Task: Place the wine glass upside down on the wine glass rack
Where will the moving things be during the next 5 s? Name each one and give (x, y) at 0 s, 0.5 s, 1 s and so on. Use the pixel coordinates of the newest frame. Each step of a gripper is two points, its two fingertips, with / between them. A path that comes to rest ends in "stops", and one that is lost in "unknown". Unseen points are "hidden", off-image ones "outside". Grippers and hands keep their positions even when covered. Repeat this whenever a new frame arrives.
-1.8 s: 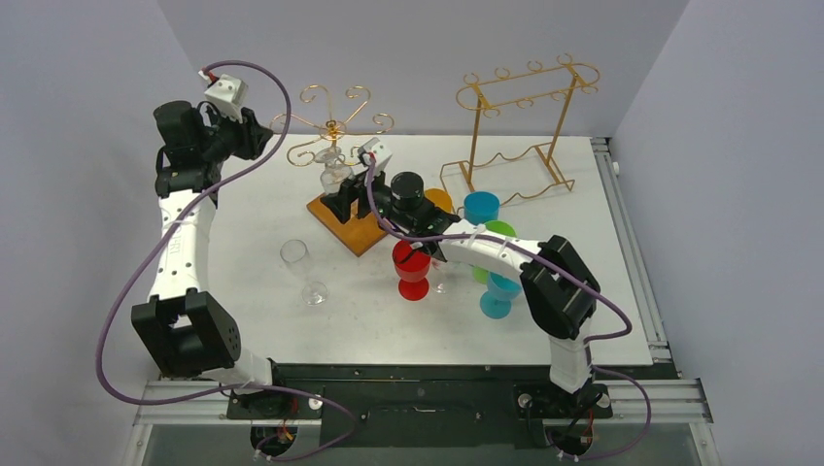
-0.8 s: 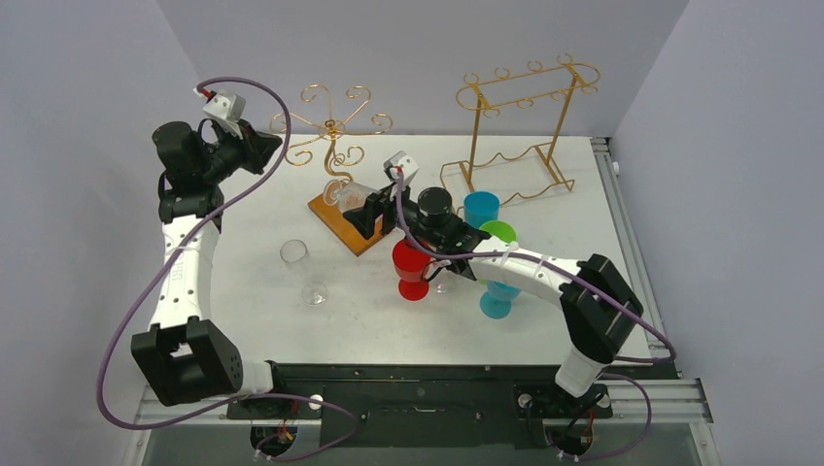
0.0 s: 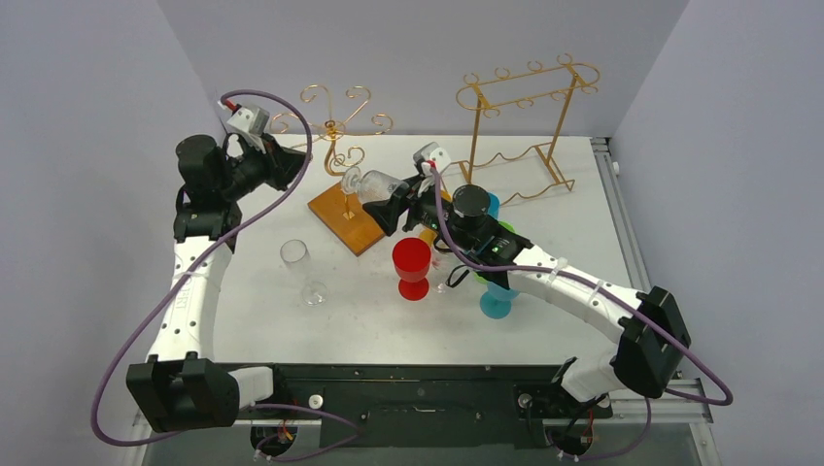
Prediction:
clear wine glass: (373, 185) (382, 185) (379, 192) (361, 203) (352, 210) (343, 217) (336, 227) (337, 223) (346, 208) (363, 186) (371, 170)
robot's left gripper: (309, 155)/(310, 156) (331, 173)/(340, 176) (308, 167)/(329, 185) (326, 202)/(331, 209) (322, 198)/(323, 201) (317, 197)/(318, 200) (320, 204)/(321, 207) (322, 201)/(323, 204) (304, 155)/(329, 204) (281, 138)/(312, 165) (281, 146)/(305, 159)
robot's right gripper: (367, 202)/(388, 185) (377, 198)/(399, 182) (373, 207)/(393, 187) (348, 224)/(367, 201) (339, 220)/(359, 201) (340, 253)/(356, 230) (335, 252)/(347, 228) (327, 253)/(337, 234) (339, 225)/(354, 206) (358, 202)/(376, 186) (363, 191)/(381, 176)

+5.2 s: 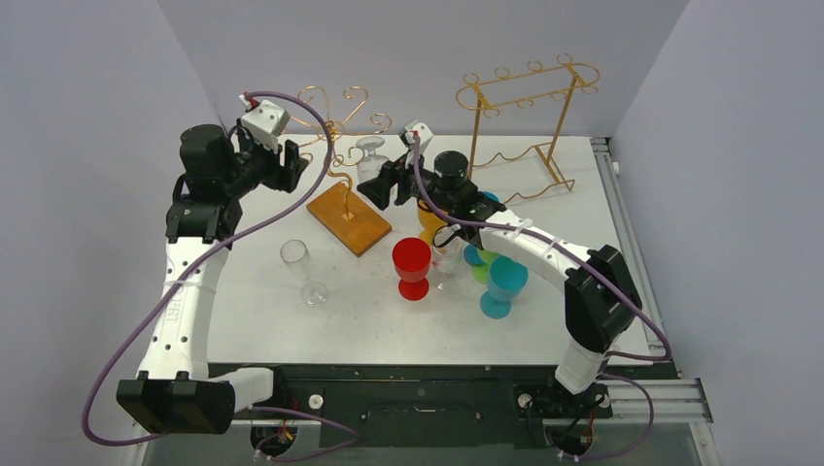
clear wine glass: (372, 165) (363, 153) (355, 160) (350, 164) (346, 166) (344, 169) (347, 173) (351, 172) (350, 169) stops
robot's left gripper: (282, 147)/(306, 159) (286, 151)/(305, 162) (290, 152)/(306, 162) (293, 153)/(308, 163) (295, 154)/(310, 164) (297, 152)/(311, 162) (299, 151)/(313, 160) (300, 149)/(314, 158) (298, 150)/(313, 159) (294, 139)/(311, 149) (296, 140)/(311, 148)
robot's right gripper: (360, 186)/(378, 172) (351, 177)/(370, 163) (347, 184)/(365, 169) (342, 187)/(360, 171) (338, 190)/(356, 172) (339, 193)/(357, 175) (341, 194)/(359, 176) (345, 191)/(363, 174) (343, 189)/(361, 171) (343, 184)/(360, 166) (336, 182)/(353, 163)

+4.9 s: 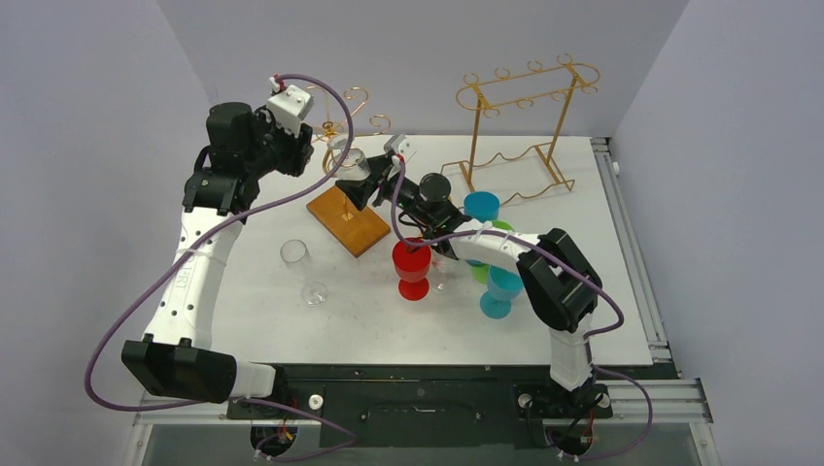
robot's left gripper: (296, 140)/(311, 148) (297, 139)/(311, 147) (296, 138)/(311, 146) (294, 137)/(309, 145) (293, 135)/(307, 143) (292, 135)/(306, 143) (292, 135)/(306, 143) (292, 134)/(307, 142) (280, 115)/(313, 131) (289, 154)/(317, 169) (290, 159)/(313, 172)
robot's right gripper: (337, 181)/(355, 163) (333, 190)/(350, 170) (338, 191)/(355, 172) (333, 186)/(349, 166) (342, 186)/(357, 167) (349, 183)/(365, 166) (355, 187)/(374, 166) (358, 204)/(378, 182) (380, 146)/(403, 127) (373, 102)/(398, 94) (376, 119)/(384, 117)

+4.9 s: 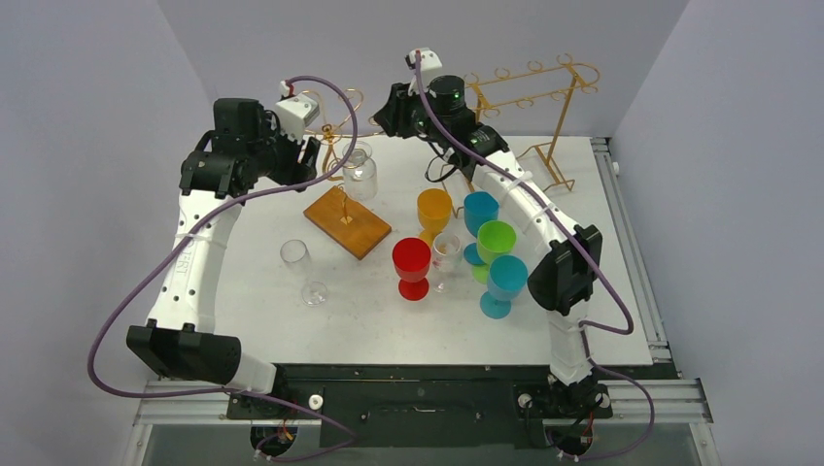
clear wine glass: (360, 171) (348, 173) (335, 175) (327, 176) (327, 176) (327, 176) (327, 176) (327, 177) (321, 178) (311, 173) (298, 167)
robot's left gripper: (291, 159)/(314, 173) (282, 150)/(303, 163) (276, 134)/(297, 146) (267, 121)/(296, 139) (251, 104)/(291, 127) (289, 87)/(329, 111) (314, 113)/(345, 128) (325, 122)/(340, 130) (326, 121)/(338, 127) (323, 123)/(335, 130) (311, 119)/(328, 128)
robot's right gripper: (375, 118)/(386, 115) (386, 126)/(390, 125) (381, 139)/(385, 138) (375, 145)/(388, 143) (393, 122)/(412, 119) (383, 103)/(404, 101) (384, 104)/(391, 104) (389, 108)/(393, 108) (393, 114)/(396, 114) (392, 126)/(396, 126) (383, 136)/(387, 137)

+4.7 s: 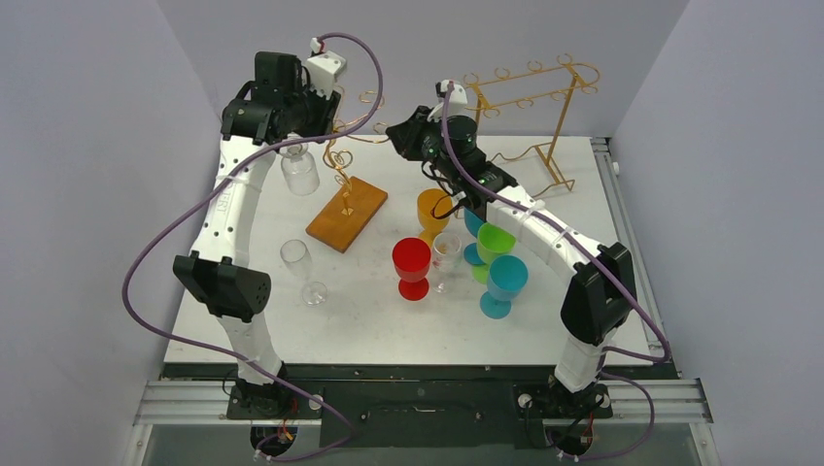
red wine glass: (412, 266) (412, 266) (412, 266) (412, 266) (412, 266) (411, 244) (410, 191) (390, 174) (372, 196) (363, 286) (351, 358)
robot's left gripper: (318, 121)/(330, 128) (303, 114)/(328, 128) (293, 102)/(328, 119) (252, 95)/(297, 109) (238, 130)/(284, 144) (244, 135)/(289, 151) (279, 157)/(306, 174) (317, 170)/(338, 187) (322, 161)/(327, 164) (304, 145)/(307, 148) (315, 181)/(318, 183)
robot's right gripper: (387, 134)/(391, 134) (381, 139)/(391, 139) (394, 167)/(416, 164) (380, 247)/(402, 234) (388, 268)/(399, 260) (395, 251)/(398, 250) (414, 184)/(417, 183) (390, 174)/(393, 172) (369, 183)/(382, 172) (394, 217)/(414, 199) (377, 276)/(401, 251)

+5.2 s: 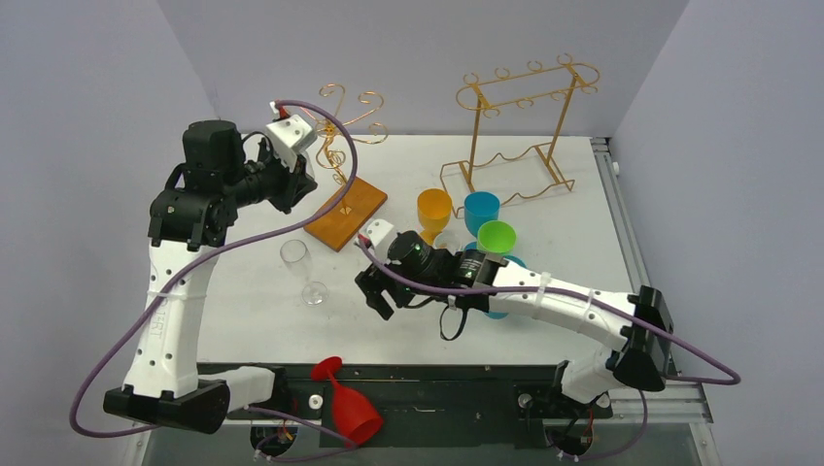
red wine glass: (349, 406) (348, 406) (348, 406) (348, 406) (348, 406) (345, 391) (338, 352) (344, 297) (352, 298) (350, 301) (360, 295)
robot's left gripper: (313, 180)/(316, 183) (296, 169)/(302, 173) (258, 156)/(275, 163) (256, 167)/(275, 177) (254, 167)/(275, 177) (248, 159)/(270, 171) (248, 158)/(271, 170) (287, 171)/(307, 190) (334, 210)/(341, 237) (346, 238)/(346, 255) (343, 222)/(344, 225)
robot's right gripper: (369, 302)/(391, 276) (364, 313)/(380, 288) (339, 350)/(345, 323) (323, 367)/(319, 340) (316, 366)/(314, 355) (323, 364)/(321, 357) (334, 345)/(334, 342) (367, 247)/(367, 244) (368, 248)/(368, 244) (363, 242)/(363, 239) (358, 244)/(361, 211)

